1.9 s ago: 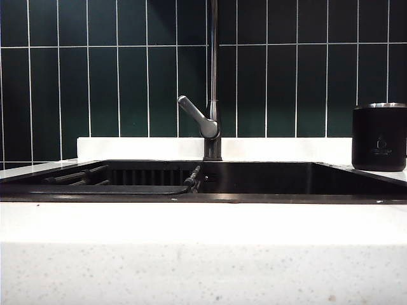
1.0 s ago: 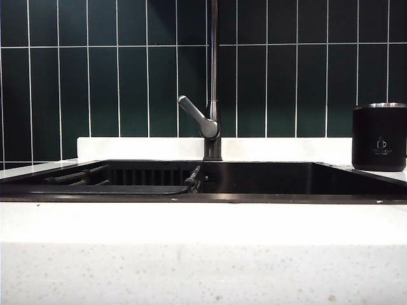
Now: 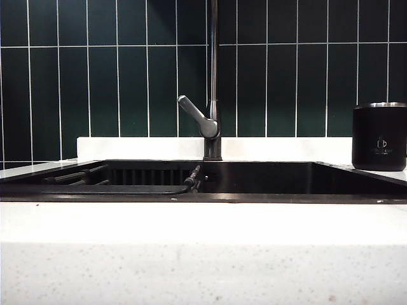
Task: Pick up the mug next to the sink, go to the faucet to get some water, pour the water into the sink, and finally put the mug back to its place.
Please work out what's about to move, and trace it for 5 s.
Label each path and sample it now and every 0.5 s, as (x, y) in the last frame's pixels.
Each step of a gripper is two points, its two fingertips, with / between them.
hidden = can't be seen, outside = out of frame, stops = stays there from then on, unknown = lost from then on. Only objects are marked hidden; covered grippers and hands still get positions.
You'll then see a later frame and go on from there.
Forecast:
robot's left gripper: outside outside outside (40, 12)/(41, 12) (61, 51)/(67, 49) (100, 85)/(109, 84) (101, 84)/(110, 84) (100, 80)/(109, 80) (100, 79)/(109, 80) (100, 80)/(109, 80) (100, 85)/(109, 85)

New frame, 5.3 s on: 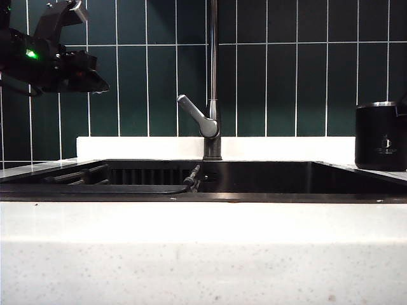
black mug with steel rim: (383, 136) (378, 132) (355, 109) (297, 66) (263, 56) (239, 49) (225, 43) (219, 42) (216, 60) (214, 66) (214, 69)
robot's left gripper: (100, 85)/(109, 85) (103, 86)/(111, 86) (122, 81)/(127, 80) (144, 86)/(149, 85) (164, 101)/(168, 99) (184, 101)/(188, 99) (192, 98)/(196, 95) (193, 100)/(196, 96) (193, 100)/(197, 97) (194, 102)/(197, 98) (195, 104)/(198, 100)
robot's right gripper: outside outside (397, 91)/(399, 91) (322, 51)/(324, 51) (291, 49)/(293, 49) (266, 44)/(268, 44) (259, 44)/(261, 44) (244, 39)/(246, 40) (241, 58)/(242, 58) (240, 63)/(242, 63) (240, 63)/(241, 64)

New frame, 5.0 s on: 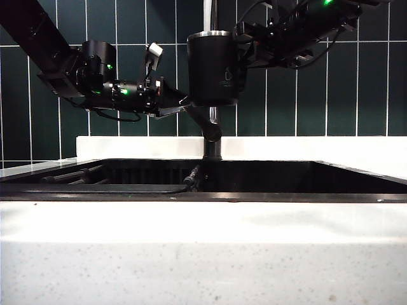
black mug with steel rim: (214, 69) (215, 72) (215, 75) (218, 76) (235, 77) (273, 80) (303, 95) (310, 95) (310, 92) (304, 78) (290, 56)
robot's left gripper: (195, 104)/(198, 100) (192, 105)/(196, 103) (189, 106)/(195, 104) (188, 102)/(193, 99) (185, 60)/(189, 52) (152, 65)/(159, 61) (112, 45)/(121, 43) (95, 89)/(108, 85) (92, 115)/(106, 111) (94, 112)/(108, 106) (96, 108)/(109, 101)
robot's right gripper: (240, 63)/(241, 64) (240, 66)/(241, 66) (240, 67)/(242, 67) (240, 68)/(242, 68) (259, 63)/(261, 63) (285, 62)/(287, 62) (306, 62)/(308, 61) (299, 64)/(300, 63) (284, 56)/(284, 54) (276, 51)/(275, 49) (267, 23)/(266, 21)

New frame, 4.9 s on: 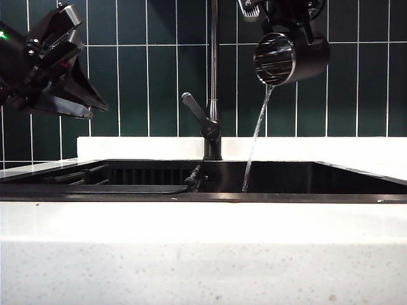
black mug with steel rim: (293, 57) (283, 54) (309, 67) (356, 90) (368, 104) (368, 119) (369, 131) (373, 135) stops
robot's left gripper: (95, 111)/(108, 104) (96, 106)/(110, 99) (85, 72)/(99, 64) (77, 66)/(92, 60) (77, 68)/(91, 63) (76, 73)/(90, 67) (74, 82)/(88, 77) (74, 82)/(88, 77) (64, 68)/(73, 65) (8, 11)/(8, 11) outside
robot's right gripper: (268, 22)/(268, 20) (263, 19)/(263, 16) (337, 25)/(339, 24) (379, 73)/(382, 73) (398, 92)/(401, 92) (405, 108)/outside (403, 117)/outside (404, 134)/outside outside outside outside

